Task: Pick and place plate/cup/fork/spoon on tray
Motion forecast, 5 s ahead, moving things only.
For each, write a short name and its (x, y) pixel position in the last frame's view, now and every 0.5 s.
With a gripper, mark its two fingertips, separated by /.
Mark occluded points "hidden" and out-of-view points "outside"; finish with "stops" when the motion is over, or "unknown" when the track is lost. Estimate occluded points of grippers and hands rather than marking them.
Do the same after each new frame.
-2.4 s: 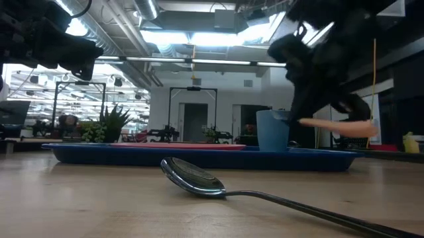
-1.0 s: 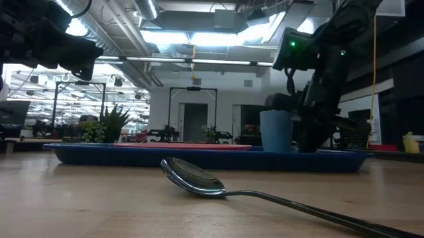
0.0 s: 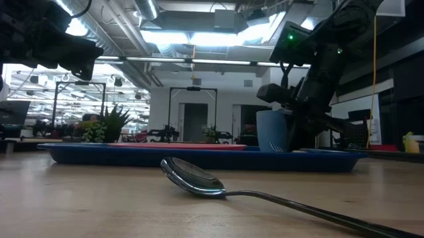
fork with peach handle: (299, 151) (303, 151) (306, 150) (311, 149) (317, 149) (326, 149) (323, 149) (303, 149) hidden hidden hidden
robot's right gripper: (282, 151)/(284, 152) (282, 151)/(285, 151) (284, 150)/(287, 151) (288, 147)/(292, 149) (290, 148)/(294, 150) (293, 149)/(297, 151) (290, 148)/(294, 150) (289, 147)/(293, 149) (285, 144)/(295, 148) (262, 62)/(265, 71) (266, 61)/(266, 69)

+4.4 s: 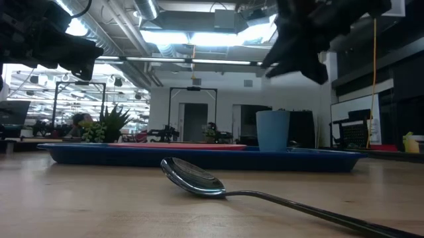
robot's right gripper: (260, 70)/(264, 78) (266, 61)/(267, 69) (266, 61)/(266, 69) (260, 63)/(265, 72) (261, 24)/(270, 35) (281, 107)/(297, 116) (242, 92)/(262, 101) (237, 137)/(260, 139) (260, 220)/(281, 212) (251, 234)/(272, 226) (251, 236)/(272, 227)

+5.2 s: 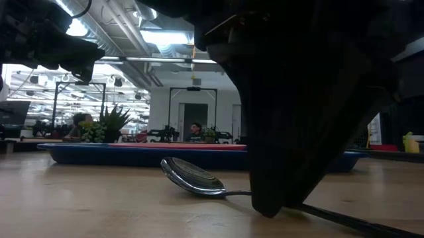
metal spoon: (278, 199) (278, 199) (281, 198) (272, 198) (255, 197) (244, 196) (240, 196) (236, 196) (223, 196) (216, 195) (216, 177)
robot's right gripper: (251, 235)/(271, 227) (252, 236)/(270, 227) (259, 231)/(262, 230) (245, 222)/(246, 221) (234, 217)/(236, 216) (222, 211)/(223, 210) (220, 210)/(221, 210) (218, 210)/(220, 210) (205, 210)/(206, 210) (204, 210)/(206, 210) (192, 205)/(194, 205)

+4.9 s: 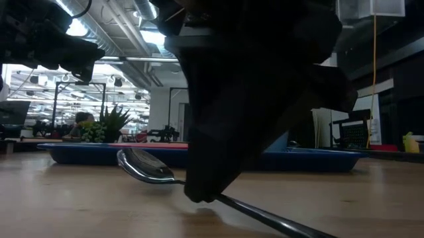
metal spoon: (212, 194) (234, 112) (249, 67) (253, 79) (288, 101) (288, 141) (282, 143) (285, 144) stops
robot's right gripper: (198, 207)/(200, 207) (187, 131)/(187, 131) (247, 79)/(247, 79) (245, 85)/(246, 85) (277, 103)/(277, 103) (278, 140)/(278, 140) (270, 141)/(270, 141) (268, 142)/(272, 143) (277, 144)/(281, 144) (282, 146)/(286, 146) (275, 146)/(279, 146)

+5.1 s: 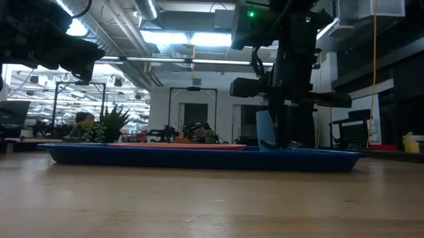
robot's right gripper: (275, 145)/(279, 146) (276, 146)/(280, 147) (272, 145)/(276, 146) (269, 144)/(273, 145) (270, 144)/(274, 145) (272, 145)/(277, 145) (275, 145)/(283, 146) (274, 145)/(282, 146) (265, 145)/(267, 144) (246, 138)/(243, 136) (267, 146)/(262, 143)

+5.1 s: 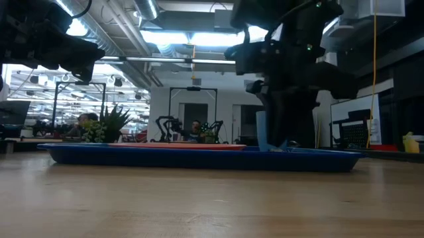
robot's right gripper: (271, 146)/(266, 144) (295, 139)/(291, 136) (290, 113)/(287, 112) (271, 125)/(268, 125) (283, 154)/(280, 153) (283, 156)/(280, 155) (273, 156)/(271, 155) (281, 161)/(279, 160) (282, 162)/(281, 161) (286, 161)/(285, 160) (287, 143)/(286, 142)

